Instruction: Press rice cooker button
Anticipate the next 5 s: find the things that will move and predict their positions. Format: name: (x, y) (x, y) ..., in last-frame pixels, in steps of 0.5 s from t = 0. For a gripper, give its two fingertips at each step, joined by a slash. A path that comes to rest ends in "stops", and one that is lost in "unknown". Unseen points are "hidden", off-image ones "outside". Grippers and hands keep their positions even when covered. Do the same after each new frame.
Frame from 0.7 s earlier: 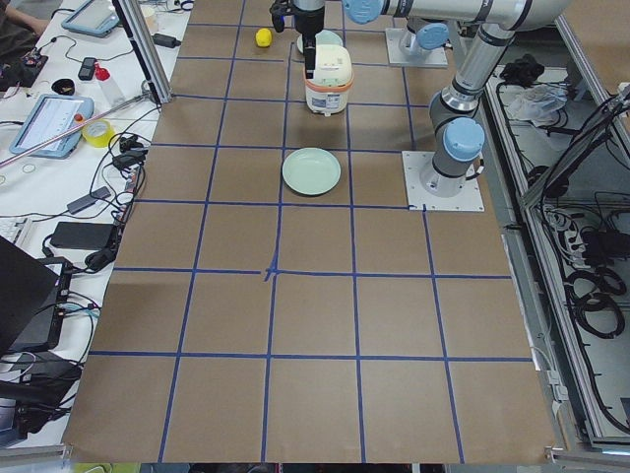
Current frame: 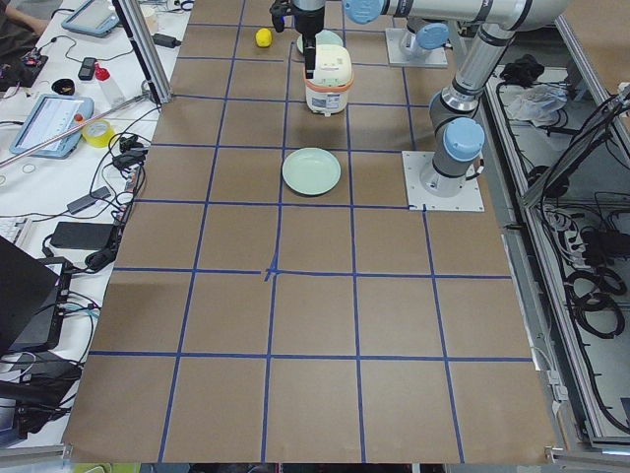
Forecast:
right gripper: (311, 27)/(311, 25) (311, 27)/(311, 25) (311, 27)/(311, 25) (311, 27)/(311, 25) (311, 27)/(311, 25) (317, 31)/(317, 29) (324, 36)/(324, 34) (328, 42)/(328, 40) (329, 48)/(329, 46) (327, 44)/(327, 42) (323, 37)/(323, 35)

